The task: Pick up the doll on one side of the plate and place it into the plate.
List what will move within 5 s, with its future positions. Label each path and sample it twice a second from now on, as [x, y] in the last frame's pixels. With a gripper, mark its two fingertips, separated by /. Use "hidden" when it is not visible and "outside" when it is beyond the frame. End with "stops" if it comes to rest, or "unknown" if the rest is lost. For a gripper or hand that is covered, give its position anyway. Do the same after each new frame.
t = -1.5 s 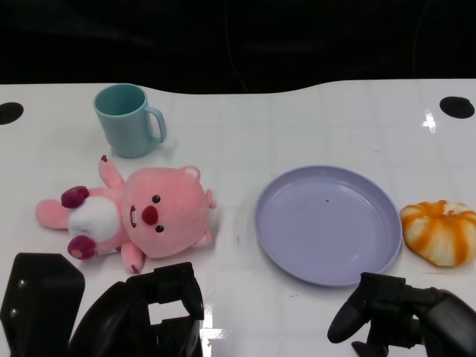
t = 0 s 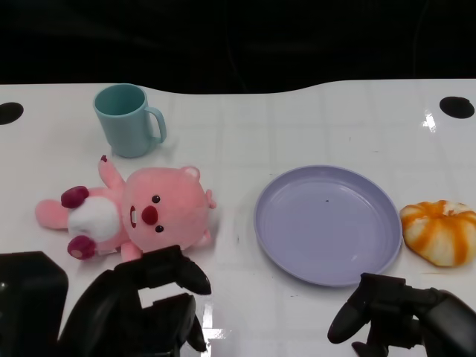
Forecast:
pink plush doll: [135, 213] [135, 213] [135, 213] [135, 213] [135, 213] [135, 213] [132, 205] [140, 211] [148, 222] [184, 195] [266, 163]
left gripper: [204, 350]/[208, 293] [194, 302]/[193, 230] [169, 268]/[159, 164] [133, 255]/[137, 143] [123, 245]/[132, 154] [116, 240]/[124, 173] [110, 232]/[116, 187] [114, 239]/[125, 193] [123, 251]/[135, 202] [158, 229]/[168, 165] [237, 202]/[246, 136]
right gripper: [353, 344]/[331, 339] [347, 345]/[325, 340] [345, 346]/[323, 341] [344, 343]/[322, 338] [343, 342]/[321, 338] [343, 344]/[320, 339] [344, 350]/[320, 344] [344, 351]/[320, 345] [346, 349]/[323, 344] [345, 352]/[322, 346] [336, 355]/[312, 350]

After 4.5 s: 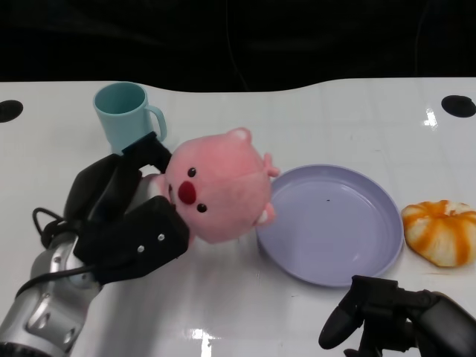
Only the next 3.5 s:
pink plush doll: [184, 195] [266, 163] [305, 180] [334, 198] [324, 214] stops
left gripper: [158, 229]/[168, 165] [237, 202]/[246, 136] [279, 211]/[281, 145] [314, 216]/[311, 146] [313, 213]/[315, 124] [286, 236]/[284, 144] [249, 287]/[247, 214] [211, 337]/[209, 284]
right gripper: [345, 352]/[322, 346] [336, 355]/[312, 350] [332, 356]/[309, 350] [331, 355]/[308, 349] [337, 352]/[314, 346] stops

